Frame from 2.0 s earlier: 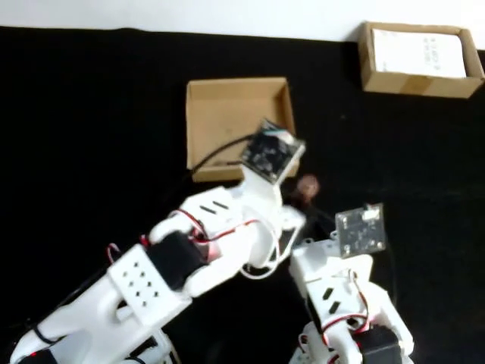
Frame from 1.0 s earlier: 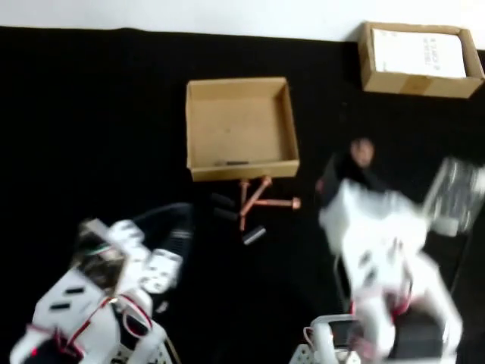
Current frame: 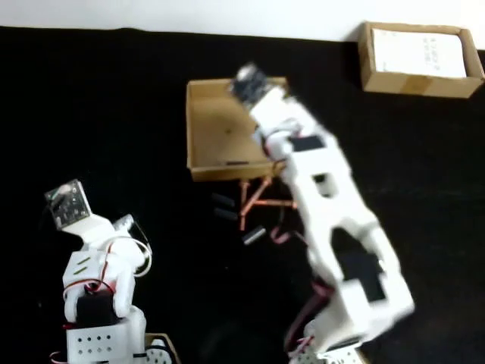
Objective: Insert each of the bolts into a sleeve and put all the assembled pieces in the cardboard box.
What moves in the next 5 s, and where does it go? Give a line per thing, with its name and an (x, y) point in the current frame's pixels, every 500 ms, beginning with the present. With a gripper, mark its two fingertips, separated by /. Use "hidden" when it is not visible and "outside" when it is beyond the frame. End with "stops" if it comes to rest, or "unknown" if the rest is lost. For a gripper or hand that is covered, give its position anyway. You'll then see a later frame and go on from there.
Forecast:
black sleeve: hidden hidden (259, 149) (257, 151) (255, 154) (253, 156) (253, 156) (253, 156) (253, 156) (253, 156) hidden
black sleeve: (254, 235) (254, 235) (254, 235) hidden hidden hidden hidden (355, 193) hidden hidden hidden
left gripper: (134, 227)/(127, 223) (133, 229)/(127, 225) (133, 229)/(127, 225) (132, 228)/(125, 225) (130, 228)/(123, 224) (129, 228)/(122, 224) (132, 232)/(124, 228) (135, 235)/(126, 232) (156, 221)/(143, 217) (220, 202)/(202, 197) (260, 192)/(241, 185)
right gripper: (264, 136)/(273, 127) (252, 157)/(261, 146) (241, 214)/(259, 193) (244, 224)/(257, 203) (247, 234)/(255, 214) (257, 239)/(262, 221) (294, 221)/(305, 211) (330, 204)/(347, 201) (414, 236)/(430, 243) outside outside

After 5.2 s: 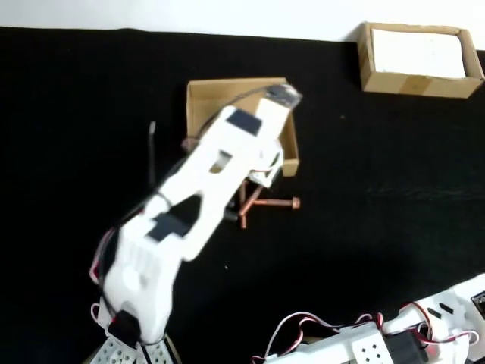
copper bolt: (254, 196) (253, 196) hidden (252, 137) (224, 116) (241, 138) (290, 116) (321, 101) (345, 109) (349, 103) (346, 103)
black sleeve: hidden hidden hidden (448, 206) (351, 192) (322, 181) (322, 174) (322, 167) hidden hidden hidden
left gripper: (264, 190)/(246, 181) (264, 188)/(250, 181) (260, 168)/(252, 164) (259, 133)/(249, 130) (232, 122)/(219, 117) (249, 143)/(235, 139) (297, 121)/(283, 116) (328, 107)/(314, 100) (352, 114)/(339, 107) (356, 109)/(343, 102) (353, 109)/(340, 102)
right gripper: outside outside outside (438, 204)/(455, 213) (340, 194)/(360, 197) (311, 185)/(333, 185) (311, 178)/(333, 178) (311, 170)/(333, 170) stops

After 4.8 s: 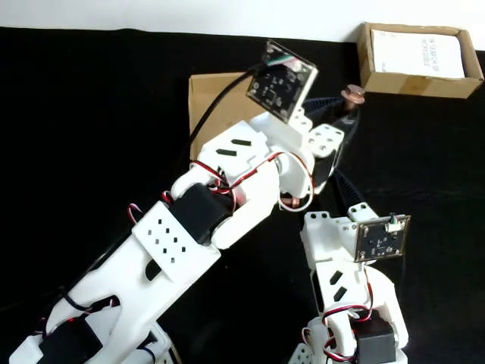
copper bolt: (349, 104) (342, 103) (327, 135) (345, 149) (371, 156) hidden hidden hidden hidden hidden (264, 119)
black sleeve: hidden hidden (322, 165) (343, 164) (370, 163) hidden hidden hidden hidden hidden (260, 115)
left gripper: (356, 109)/(343, 102) (349, 108)/(336, 101) (335, 138)/(320, 131) (295, 154)/(281, 147) (249, 164)/(236, 158) (187, 176)/(177, 173) (125, 188)/(117, 187) (132, 219)/(125, 215) stops
right gripper: (311, 170)/(333, 170) (311, 170)/(333, 170) (313, 167)/(334, 167) (331, 161)/(355, 163) (355, 154)/(380, 158) (315, 140)/(334, 137) (275, 126)/(287, 115) (258, 147)/(268, 137) (257, 145)/(274, 130) (234, 192)/(255, 181) (219, 220)/(241, 209)

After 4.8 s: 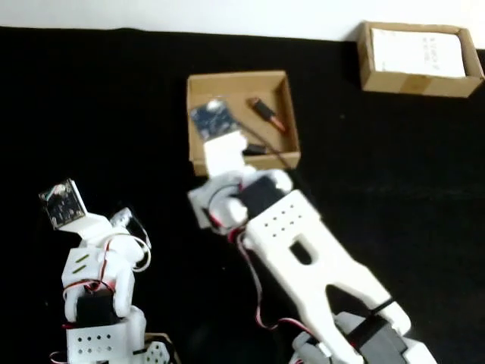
copper bolt: (268, 115) (259, 125) (253, 133) (251, 137) stops
black sleeve: (264, 111) (254, 122) (247, 131) (245, 135) stops
black sleeve: hidden hidden hidden hidden hidden hidden (374, 220) (388, 203) (366, 179) (363, 178) (378, 181)
left gripper: (132, 219)/(125, 215) (130, 219)/(123, 215) (129, 219)/(122, 215) (129, 219)/(122, 215) (140, 219)/(133, 215) (158, 218)/(150, 215) (176, 218)/(168, 215) (190, 222)/(182, 219) (183, 216)/(175, 213) (202, 191)/(190, 188) (238, 186)/(220, 183)
right gripper: (220, 220)/(244, 211) (217, 220)/(237, 207) (215, 218)/(230, 204) (214, 214)/(225, 203) (248, 214)/(260, 208) (306, 216)/(321, 216) (363, 218)/(383, 225) (377, 198)/(397, 207) (355, 174)/(375, 181) (352, 173)/(373, 180) (367, 175)/(387, 183)

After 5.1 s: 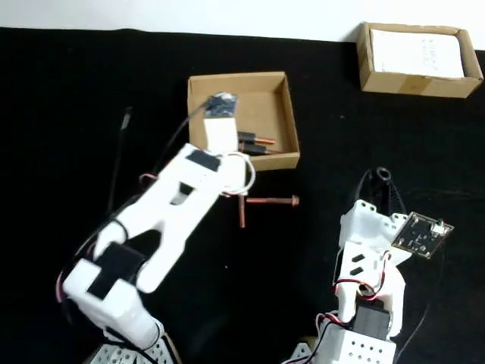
copper bolt: (242, 202) (242, 202) (241, 202) (255, 182) (313, 130) (316, 131) (319, 131) (321, 136) (321, 138) (319, 137) (320, 132)
black sleeve: (382, 182) (382, 182) (383, 182) (383, 182) (336, 192) (327, 191) (318, 190) (312, 189) hidden (312, 189) (311, 190)
left gripper: (246, 187)/(227, 184) (249, 195)/(231, 192) (247, 197)/(237, 196) (260, 176)/(251, 174) (321, 134)/(308, 128) (324, 135)/(311, 129) (327, 135)/(315, 130) (329, 139)/(317, 135) (329, 142)/(317, 137) (327, 140)/(314, 135) (329, 136)/(316, 131)
right gripper: (371, 175)/(391, 184) (371, 175)/(392, 184) (371, 175)/(392, 184) (371, 175)/(392, 184) (324, 189)/(346, 192) (316, 189)/(337, 190) (307, 189)/(328, 188) (302, 189)/(323, 187) stops

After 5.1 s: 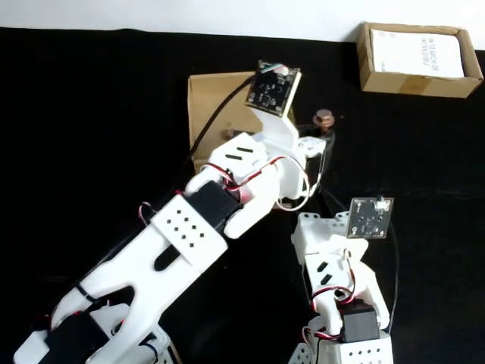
copper bolt: (321, 131) (312, 145) (314, 163) (315, 177) (310, 187) (343, 165) (316, 95) hidden hidden hidden hidden
black sleeve: (311, 190) (311, 190) (312, 190) (312, 190) (310, 191) (343, 170) (315, 95) hidden hidden hidden hidden
left gripper: (330, 135)/(316, 130) (321, 149)/(307, 143) (322, 167)/(309, 161) (323, 181)/(309, 176) (315, 195)/(289, 180) (223, 198)/(212, 193) (155, 183)/(147, 180) (134, 199)/(127, 196) (134, 212)/(127, 209) stops
right gripper: (300, 191)/(321, 189) (300, 191)/(321, 189) (301, 192)/(321, 190) (302, 193)/(322, 190) (300, 191)/(321, 190) (329, 165)/(353, 168) (304, 95)/(326, 94) (278, 101)/(292, 94) (250, 129)/(263, 118) (238, 144)/(258, 125) (221, 160)/(242, 148)

